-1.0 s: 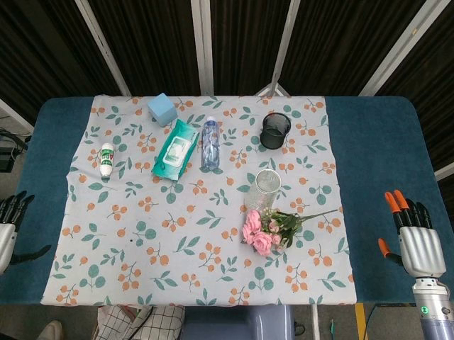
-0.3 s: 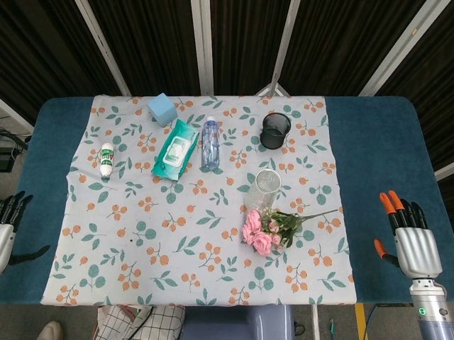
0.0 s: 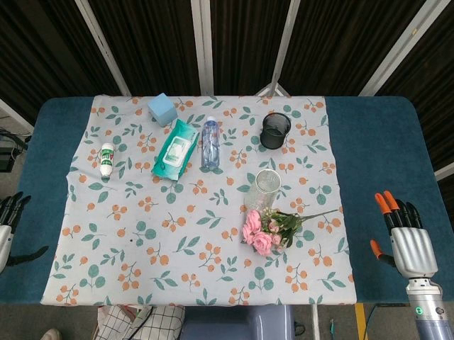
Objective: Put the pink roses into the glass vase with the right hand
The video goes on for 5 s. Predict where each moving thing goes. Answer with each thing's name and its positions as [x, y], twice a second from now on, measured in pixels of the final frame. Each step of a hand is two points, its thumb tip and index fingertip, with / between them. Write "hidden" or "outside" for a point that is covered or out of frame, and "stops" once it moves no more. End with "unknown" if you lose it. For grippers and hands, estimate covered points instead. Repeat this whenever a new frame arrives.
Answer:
pink rose bouquet: [273, 229] [273, 229] [273, 229] [273, 229] [274, 236] [286, 236] [325, 192] [342, 151] [319, 130] [293, 112] [280, 110]
right robot hand: [372, 242]/[377, 195] [338, 247]/[336, 200] [302, 246]/[294, 203] [289, 249]/[279, 206] [283, 248]/[277, 220] [294, 248]/[292, 224] [332, 214]/[340, 181] [340, 170]/[356, 147] [315, 147]/[332, 128] [289, 128]/[306, 110] [277, 126]/[293, 108]

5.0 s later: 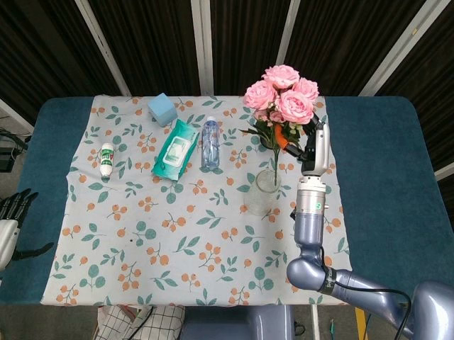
pink rose bouquet: [280, 110] [275, 112] [282, 125] [292, 130] [294, 148] [291, 165] [278, 172] [277, 171] [289, 177] [293, 182] [270, 183]
right robot hand: [277, 126]/[293, 108] [272, 127]/[288, 109] [278, 138]/[293, 121] [286, 143]/[304, 126] [289, 162]/[307, 143] [287, 179]/[304, 158] [273, 187]/[289, 164] [269, 187]/[284, 162] [272, 200]/[292, 163] [288, 208]/[306, 158] [281, 211]/[297, 160]

